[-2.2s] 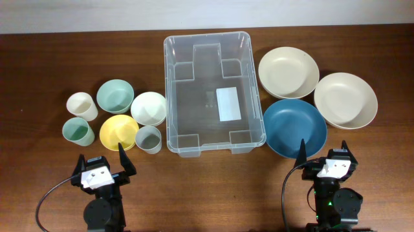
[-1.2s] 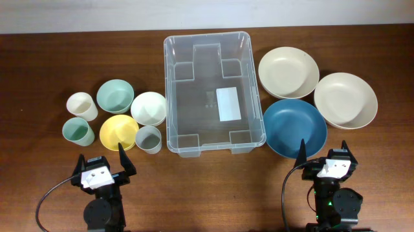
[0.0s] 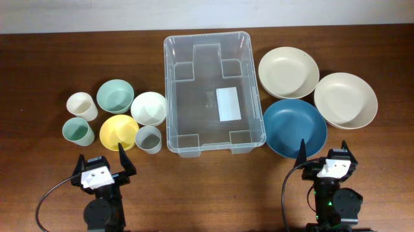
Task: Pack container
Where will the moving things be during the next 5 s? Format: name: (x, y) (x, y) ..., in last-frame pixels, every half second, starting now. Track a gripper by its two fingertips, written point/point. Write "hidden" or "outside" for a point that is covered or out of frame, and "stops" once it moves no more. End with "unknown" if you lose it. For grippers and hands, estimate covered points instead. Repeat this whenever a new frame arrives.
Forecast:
robot's right gripper: (304, 140)/(340, 142) (306, 139)/(343, 142) (301, 134)/(338, 132) (268, 155)/(296, 138) (274, 150)/(304, 139) (297, 142)/(330, 144) (304, 141)/(337, 146) (312, 139)/(340, 151) (318, 148)/(346, 165) (312, 146)/(340, 160) (309, 152)/(332, 172)

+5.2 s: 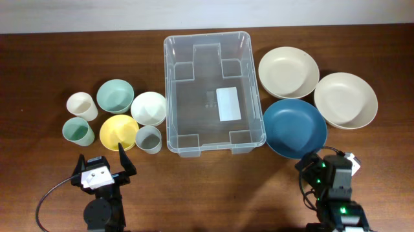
large blue bowl: (295, 128) (295, 128) (295, 128) (295, 128) (295, 128) (295, 128) (295, 129) (292, 132) (291, 137) (294, 139) (294, 139)
robot's right gripper: (306, 155)/(329, 176) (302, 151)/(324, 172) (303, 147)/(323, 168) (305, 146)/(321, 163) (306, 148)/(318, 161) (309, 149)/(316, 157) (311, 151)/(314, 155) (313, 153)/(313, 153) (314, 153)/(314, 153) (327, 158)/(327, 158) (316, 153)/(335, 175)

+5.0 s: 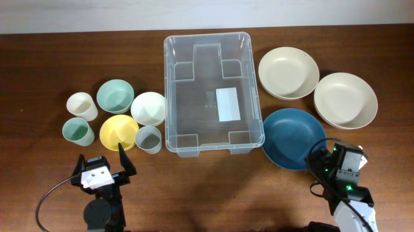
large blue bowl: (294, 139) (294, 139) (299, 135) (306, 121) (313, 104) (276, 73) (224, 53) (213, 61) (205, 68) (204, 78) (204, 84)
robot's right gripper: (316, 153)/(335, 175) (313, 154)/(324, 166) (320, 155)/(320, 155) (328, 139)/(328, 139) (335, 110)/(335, 110) (314, 60)/(314, 60) (256, 54)/(256, 54) (243, 58)/(243, 58) (231, 67)/(231, 67) (231, 72)/(231, 72) (223, 65)/(238, 66)

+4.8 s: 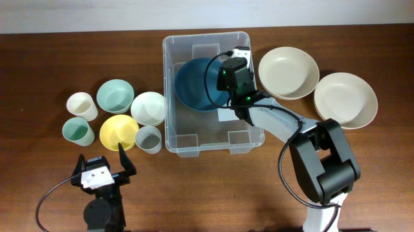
robot's right gripper: (224, 66)/(237, 67) (240, 55)/(260, 57) (347, 69)/(371, 86) (400, 107)/outside (372, 111)/(390, 133) (359, 114)/(376, 133) (358, 116)/(373, 133) (362, 121)/(369, 129) (365, 124)/(365, 125) (363, 125)/(363, 125) (372, 115)/(372, 115)

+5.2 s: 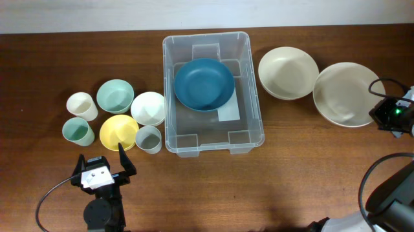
large cream bowl: (349, 94) (309, 69) (225, 68) (216, 74) (208, 81) (204, 83) stops
robot's right gripper: (371, 113)/(371, 113) (335, 78)/(335, 78) (257, 64)/(257, 64) (234, 68)/(234, 68) (223, 69)/(236, 68) (246, 53)/(269, 54) (335, 66)/(359, 77) (317, 83)/(341, 96) (309, 82)/(334, 94) (301, 83)/(324, 95) (300, 83)/(323, 94)

